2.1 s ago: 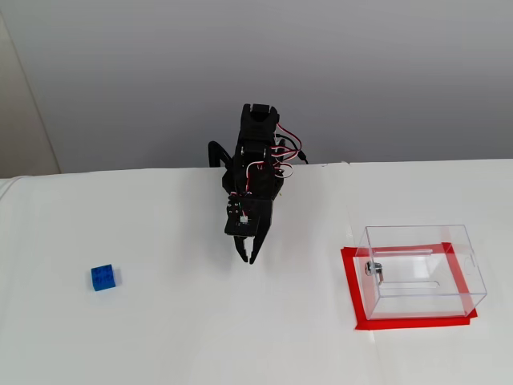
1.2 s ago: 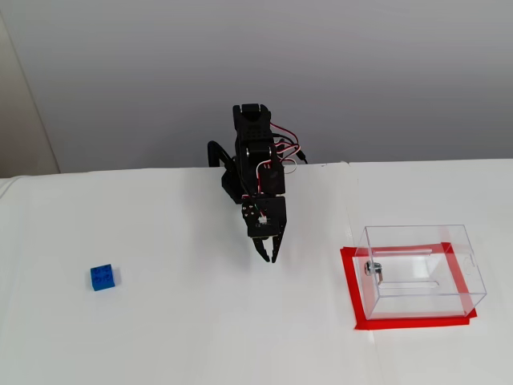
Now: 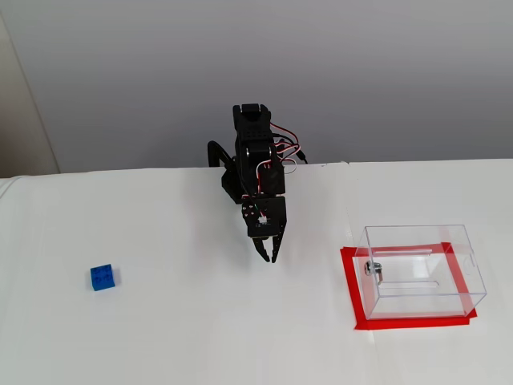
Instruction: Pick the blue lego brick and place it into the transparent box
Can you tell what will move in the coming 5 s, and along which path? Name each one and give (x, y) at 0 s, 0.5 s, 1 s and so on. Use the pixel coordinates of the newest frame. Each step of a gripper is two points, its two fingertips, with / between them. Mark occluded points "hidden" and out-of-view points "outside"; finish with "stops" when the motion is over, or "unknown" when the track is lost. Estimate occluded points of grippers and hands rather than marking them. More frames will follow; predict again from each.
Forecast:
black robot gripper: (268, 261)/(273, 262) (268, 261)/(273, 262) (268, 261)/(273, 262) (268, 261)/(273, 262) (268, 261)/(273, 262) (268, 262)/(273, 264) (270, 252)/(276, 253) (247, 248)/(254, 250) (214, 231)/(219, 234) (186, 235)/(194, 243) (159, 245)/(170, 258)

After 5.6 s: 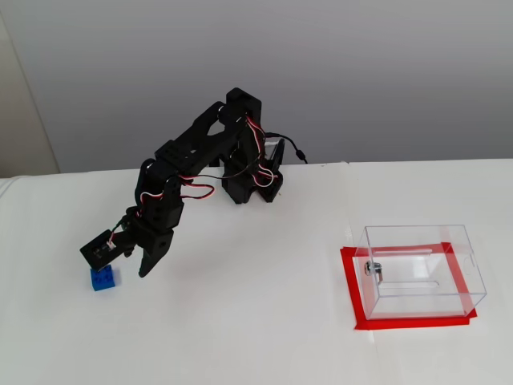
blue lego brick: (103, 278) (103, 278) (103, 278) (103, 278) (103, 278) (103, 278) (103, 278) (104, 280) (97, 274) (88, 259) (97, 235)
black robot gripper: (127, 256)/(142, 277) (114, 246)/(127, 267) (102, 250)/(113, 271) (95, 259)/(105, 280) (92, 263)/(102, 285) (94, 267)/(104, 288) (96, 269)/(106, 290) (97, 271)/(106, 290) (90, 265)/(99, 284) (81, 249)/(91, 268) (89, 225)/(103, 244)

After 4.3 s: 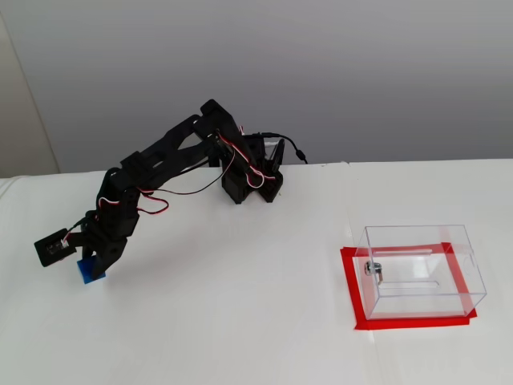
blue lego brick: (91, 269) (82, 242) (119, 225) (188, 224) (280, 248) (344, 249) (398, 253) (426, 240) (427, 239) (422, 261) (418, 283)
black robot gripper: (85, 260)/(94, 279) (75, 232)/(87, 251) (109, 215)/(128, 233) (173, 219)/(203, 229) (263, 252)/(296, 248) (329, 256)/(358, 244) (388, 264)/(407, 245) (418, 250)/(432, 229) (418, 249)/(433, 229) (420, 248)/(433, 230) (422, 247)/(433, 232)

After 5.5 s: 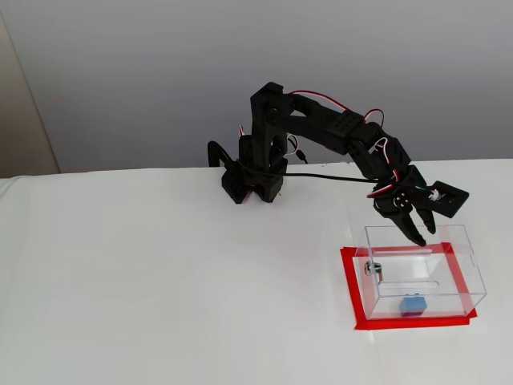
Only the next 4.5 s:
black robot gripper: (423, 245)/(434, 233) (415, 247)/(420, 245) (344, 241)/(350, 240) (282, 239)/(289, 240) (268, 244)/(274, 244) (260, 253)/(266, 254) (256, 261)/(262, 263) stops

